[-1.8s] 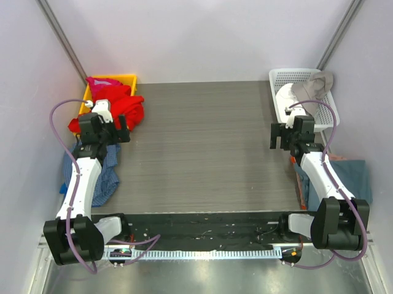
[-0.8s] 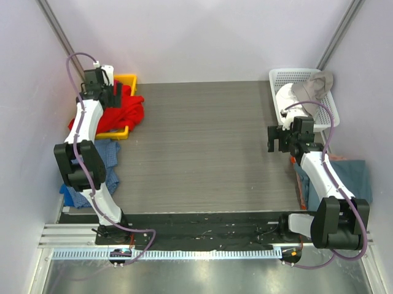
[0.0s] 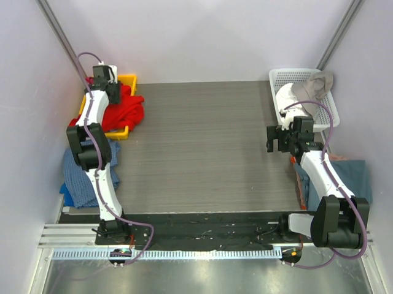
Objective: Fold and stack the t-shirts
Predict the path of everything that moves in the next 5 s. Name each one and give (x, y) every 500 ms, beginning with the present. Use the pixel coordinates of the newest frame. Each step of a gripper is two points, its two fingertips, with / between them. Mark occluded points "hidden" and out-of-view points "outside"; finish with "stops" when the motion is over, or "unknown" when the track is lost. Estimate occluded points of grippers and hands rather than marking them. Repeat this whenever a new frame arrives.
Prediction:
red t-shirt: (115, 111) (116, 109) (170, 129) (213, 146) (213, 146) (213, 146) (213, 146) (208, 147) (196, 141) (193, 144) (195, 147)
robot's left gripper: (107, 102)/(116, 102) (118, 98)/(118, 98) (173, 70)/(173, 70) (185, 130)/(199, 146) (184, 106)/(200, 121) (180, 129)/(191, 139) (189, 140)/(196, 147) (189, 147)/(189, 147) (179, 127)/(179, 127) (175, 151)/(175, 151) (166, 166)/(166, 166)
robot's right gripper: (268, 145)/(288, 142) (267, 146)/(287, 144) (266, 148)/(285, 145) (266, 148)/(285, 145) (266, 133)/(284, 130) (254, 122)/(271, 118) (253, 122)/(269, 117) (252, 124)/(268, 119) (246, 124)/(260, 119) (235, 112)/(250, 106) (210, 107)/(222, 101)

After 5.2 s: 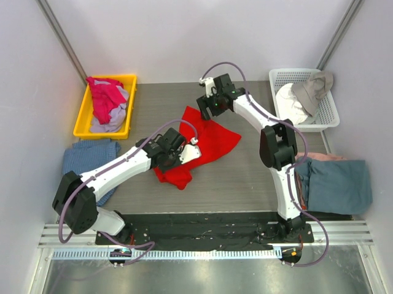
red t-shirt: (195, 147) (196, 147) (197, 139) (202, 111) (205, 94) (210, 105) (214, 115) (212, 125) (208, 105) (209, 86) (211, 130)
robot's left gripper: (167, 165)/(167, 165) (169, 162)/(169, 162) (169, 155)/(169, 155) (161, 92)/(161, 92) (149, 66)/(149, 66) (136, 55)/(136, 55) (135, 64)/(135, 64) (149, 67)/(149, 67) (153, 54)/(153, 54) (134, 55)/(134, 55) (139, 64)/(139, 64)
robot's right gripper: (203, 119)/(215, 112) (208, 134)/(218, 128) (216, 129)/(216, 129) (248, 88)/(248, 88) (278, 67)/(278, 67) (296, 58)/(296, 58) (304, 55)/(304, 55) (286, 65)/(286, 65) (277, 57)/(277, 57) (296, 56)/(296, 56) (291, 66)/(291, 66)

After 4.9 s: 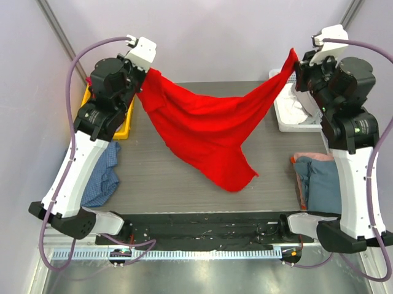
red t-shirt: (212, 127) (208, 144) stops
robot's left gripper: (136, 64)/(136, 64) (160, 100)/(169, 110) (166, 96)/(181, 112) (193, 121)/(204, 141) (192, 128)/(201, 148) (190, 130)/(200, 150) (189, 130)/(199, 150) (188, 131)/(197, 151) stops
robot's right gripper: (297, 63)/(297, 63) (261, 105)/(261, 105) (258, 105)/(258, 105) (261, 128)/(261, 128) (263, 142)/(273, 137) (261, 148)/(269, 144) (260, 160)/(266, 157) (260, 159)/(267, 155) (260, 156)/(268, 151) (260, 156)/(267, 151) (260, 158)/(266, 154)

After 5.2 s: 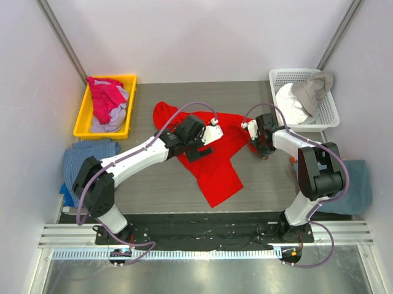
red t-shirt: (210, 146) (210, 146) (210, 146) (210, 146) (210, 146) (210, 146) (210, 145) (208, 140) (209, 126) (217, 109) (217, 94)
robot's left gripper: (187, 134)/(196, 153) (214, 161)/(219, 180) (214, 181)/(217, 200) (213, 179)/(216, 198) (212, 182)/(215, 201) (212, 189)/(214, 208) (212, 193)/(213, 208) (213, 187)/(213, 188) (182, 108)/(182, 108) (134, 42)/(134, 42) (132, 30)/(132, 30)
robot's right gripper: (263, 156)/(264, 156) (264, 156)/(264, 156) (264, 156)/(264, 156) (264, 156)/(264, 156) (264, 156)/(264, 156) (264, 156)/(264, 156) (264, 156)/(264, 156) (265, 155)/(265, 155) (269, 129)/(269, 129) (296, 69)/(296, 69) (304, 40)/(304, 40)

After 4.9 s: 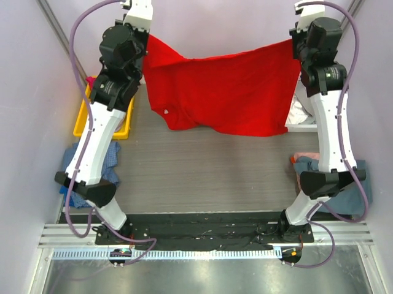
red t-shirt: (219, 91) (207, 111) (220, 122) (216, 76) (206, 58) (207, 94) (212, 75) (208, 28) (186, 86) (209, 124) (212, 135)
robot's left gripper: (133, 27)/(133, 27) (77, 64)/(77, 64) (115, 10)/(115, 10) (112, 10)/(112, 10) (81, 24)/(81, 24) (86, 23)/(86, 23) (109, 9)/(109, 9) outside (111, 51)/(111, 51) (145, 111)/(145, 111) (154, 154)/(154, 154)
robot's right gripper: (302, 39)/(302, 39) (347, 74)/(347, 74) (320, 39)/(320, 39) (309, 30)/(309, 30) (327, 51)/(327, 51) (327, 49)/(327, 49) (300, 30)/(300, 30) outside (300, 74)/(300, 74) (286, 118)/(286, 118) (281, 145)/(281, 145)

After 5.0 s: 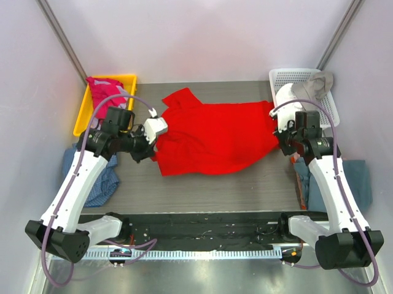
red t-shirt: (212, 135) (212, 138) (210, 131) (221, 82) (213, 65) (211, 107) (215, 107) (212, 56) (185, 75) (211, 121) (215, 127)
robot's left gripper: (154, 154)/(154, 154) (148, 173)/(149, 173) (143, 172)/(143, 172) (144, 41)/(144, 41) (97, 15)/(97, 15) (42, 63)/(42, 63) (98, 6)/(98, 6) (101, 0)/(101, 0) (107, 37)/(107, 37) (139, 109)/(139, 109) (156, 156)/(156, 156)
robot's right gripper: (281, 145)/(281, 145) (283, 155)/(283, 155) (287, 151)/(287, 151) (311, 33)/(311, 33) (337, 22)/(337, 22) (364, 66)/(364, 66) (321, 39)/(321, 39) (312, 17)/(312, 17) (302, 75)/(302, 75) (294, 116)/(294, 116) (283, 153)/(283, 153)

